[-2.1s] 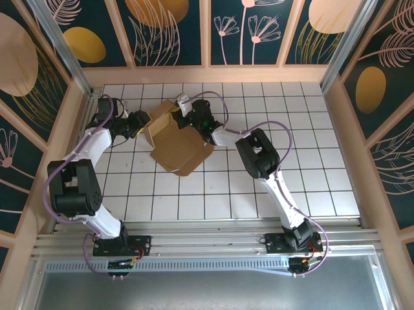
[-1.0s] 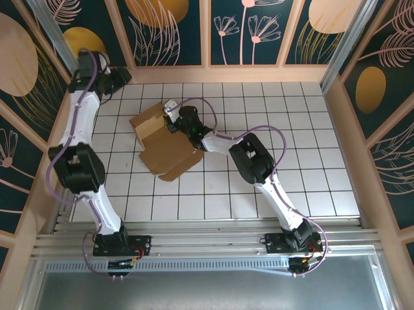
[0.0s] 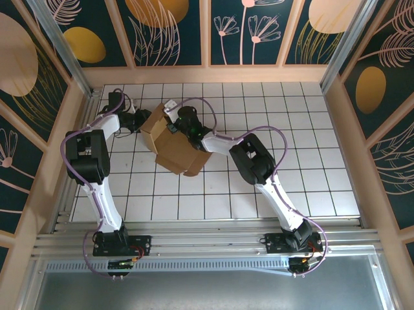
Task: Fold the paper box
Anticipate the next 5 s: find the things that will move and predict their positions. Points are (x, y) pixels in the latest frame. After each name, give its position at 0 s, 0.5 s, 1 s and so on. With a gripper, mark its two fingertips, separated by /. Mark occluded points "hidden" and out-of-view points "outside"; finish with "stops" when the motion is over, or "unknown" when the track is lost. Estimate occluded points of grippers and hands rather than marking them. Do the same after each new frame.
brown cardboard box: (174, 139) (178, 141) (177, 141) (178, 141) (197, 125) (218, 116) (208, 140) (208, 140) (208, 141) (206, 141) (207, 137)
robot's left gripper: (150, 124)/(155, 120) (152, 124)/(160, 118) (131, 104)/(144, 96) (115, 107)/(135, 100) (119, 113)/(139, 106) (124, 111)/(142, 103) (129, 120)/(147, 112) (158, 137)/(175, 132) (170, 129)/(186, 128) (181, 129)/(190, 129) (187, 129)/(188, 129)
robot's right gripper: (167, 114)/(167, 114) (175, 129)/(185, 121) (181, 109)/(190, 111) (155, 119)/(158, 123) (170, 119)/(170, 119) (197, 169)/(197, 169) (211, 193)/(210, 181) (242, 114)/(256, 113) (228, 124)/(236, 125) (229, 128)/(233, 128) (225, 118)/(226, 118)

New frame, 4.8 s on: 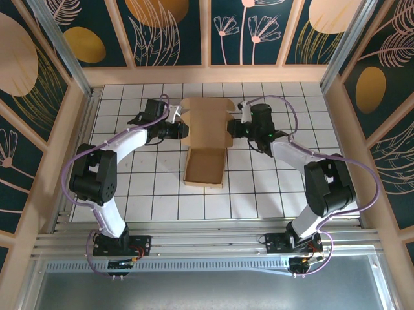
brown cardboard box: (206, 140) (208, 131) (211, 133) (213, 137) (216, 138) (218, 140) (217, 143) (216, 145) (214, 147) (211, 149) (212, 151)
robot's left gripper: (185, 131)/(189, 131) (188, 126)/(189, 126) (192, 129)/(192, 129) (194, 134)/(194, 134) (196, 133)/(197, 134) (196, 132)/(199, 134) (197, 132)/(199, 133) (174, 124)/(188, 130) (163, 139)/(170, 136) (176, 139)/(181, 137) (180, 141)/(183, 140)
robot's right gripper: (228, 124)/(229, 124) (226, 114)/(226, 114) (228, 119)/(230, 119) (230, 131)/(232, 131) (226, 131)/(245, 127) (220, 111)/(234, 96) (221, 119)/(223, 108) (220, 121)/(220, 120) (217, 135)/(217, 135) (215, 126)/(215, 125) (214, 126)/(214, 126)

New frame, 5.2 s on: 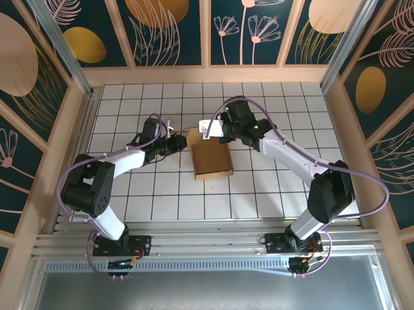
robot's left gripper: (185, 144)/(187, 143) (198, 151)/(200, 150) (188, 150)/(191, 150) (173, 144)/(181, 144) (179, 119)/(193, 130) (210, 131)/(219, 148) (206, 138)/(212, 149) (206, 139)/(210, 146) (208, 143)/(210, 147) (209, 144)/(210, 147) (211, 140)/(213, 143)
robot's right gripper: (212, 127)/(212, 126) (213, 128)/(213, 127) (217, 145)/(217, 145) (218, 146)/(218, 143) (210, 145)/(216, 124) (262, 129)/(273, 134) (247, 140)/(252, 143) (243, 140)/(247, 142) (240, 139)/(242, 140) (233, 140)/(239, 144) (250, 145)/(261, 140)

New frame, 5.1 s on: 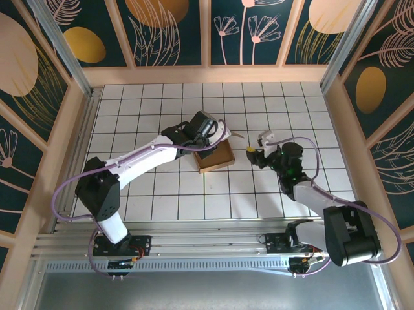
brown cardboard box: (212, 149) (212, 150) (212, 150) (211, 150) (210, 148) (208, 147) (207, 140) (205, 136) (205, 135) (205, 139) (205, 140)
robot's left gripper: (211, 140)/(213, 144) (208, 133)/(217, 147) (145, 126)/(161, 123) (175, 155)/(182, 149) (183, 154)/(187, 150) (184, 152)/(188, 148) (185, 152)/(188, 149) (185, 152)/(189, 148) (185, 151)/(189, 148) (185, 151)/(188, 148) (181, 151)/(186, 147)
robot's right gripper: (248, 148)/(258, 141) (237, 141)/(243, 131) (232, 139)/(236, 132) (229, 136)/(230, 133) (227, 138)/(228, 135) (225, 132)/(226, 130) (222, 125)/(222, 125) (216, 121)/(217, 120) (216, 121)/(216, 121) (218, 126)/(218, 126) (220, 147)/(224, 146)

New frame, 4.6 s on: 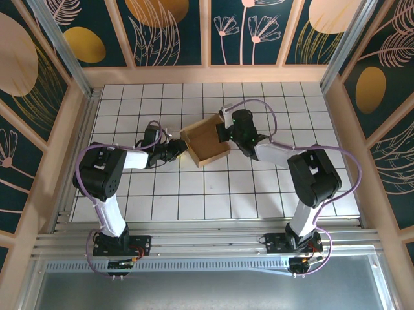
brown cardboard box: (205, 139) (205, 140) (206, 140) (206, 141) (206, 141) (206, 142) (206, 142) (206, 141) (205, 141) (205, 141) (188, 149)
robot's left gripper: (185, 150)/(188, 147) (181, 150)/(186, 146) (179, 147)/(185, 144) (167, 139)/(175, 135) (179, 138)/(188, 132) (184, 152)/(192, 147) (185, 150)/(193, 147) (178, 145)/(189, 142) (159, 123)/(176, 120) (120, 130)/(146, 133) (109, 135)/(138, 142)
robot's right gripper: (218, 127)/(218, 127) (219, 147)/(223, 146) (216, 151)/(228, 148) (223, 136)/(237, 133) (226, 117)/(237, 121) (225, 142)/(236, 145) (224, 146)/(235, 148) (222, 144)/(232, 144) (207, 154)/(219, 140) (213, 167)/(215, 153) (211, 150)/(211, 150)

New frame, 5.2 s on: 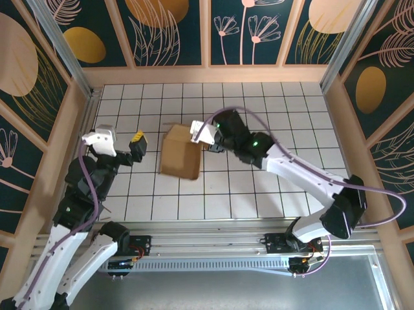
brown cardboard box: (182, 152) (195, 139) (193, 156) (206, 152) (210, 151) (210, 149) (209, 148) (209, 147) (211, 149) stops
robot's left gripper: (110, 127)/(139, 131) (127, 137)/(148, 132) (141, 148)/(158, 143) (155, 148)/(169, 146) (166, 127)/(176, 124) (178, 136)/(184, 134) (186, 139)/(190, 137) (184, 146)/(190, 144) (164, 137)/(175, 134) (170, 121)/(181, 118) (179, 132)/(189, 128)
robot's right gripper: (206, 132)/(206, 131) (213, 143)/(213, 140) (216, 132)/(216, 130) (216, 135)/(216, 134) (218, 130)/(218, 130) (217, 129)/(217, 128) (216, 128)/(216, 128) (214, 139)/(214, 138) (217, 144)/(217, 143) (220, 129)/(230, 115) (258, 126)/(263, 129)

